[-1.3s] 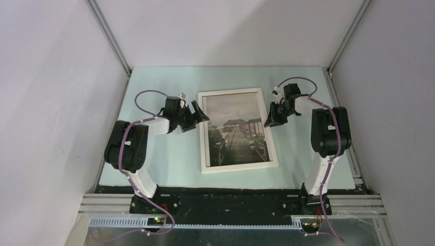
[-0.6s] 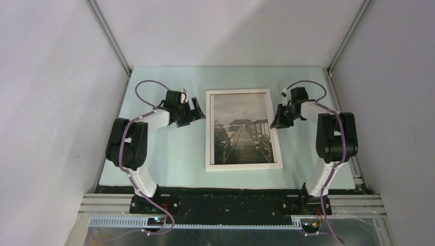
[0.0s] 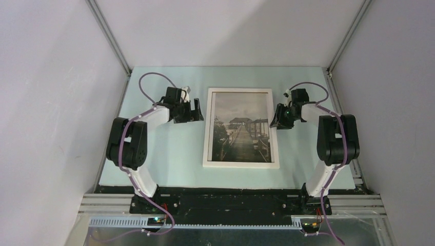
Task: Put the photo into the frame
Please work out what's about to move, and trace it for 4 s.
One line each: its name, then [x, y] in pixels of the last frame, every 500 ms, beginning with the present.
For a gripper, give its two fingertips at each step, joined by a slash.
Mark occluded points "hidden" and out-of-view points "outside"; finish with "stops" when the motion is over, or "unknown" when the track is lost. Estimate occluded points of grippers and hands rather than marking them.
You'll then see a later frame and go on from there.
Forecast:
robot's left gripper: [187, 121]/[202, 119] [168, 108]/[185, 108] [152, 107]/[171, 105] [133, 101]/[155, 97] [134, 104]/[155, 100] [138, 112]/[159, 109] [133, 114]/[154, 110] stops
robot's right gripper: [271, 126]/[277, 127] [283, 115]/[296, 118] [298, 106]/[316, 109] [311, 103]/[331, 108] [311, 112]/[331, 117] [311, 115]/[332, 118] [317, 115]/[339, 120] stops

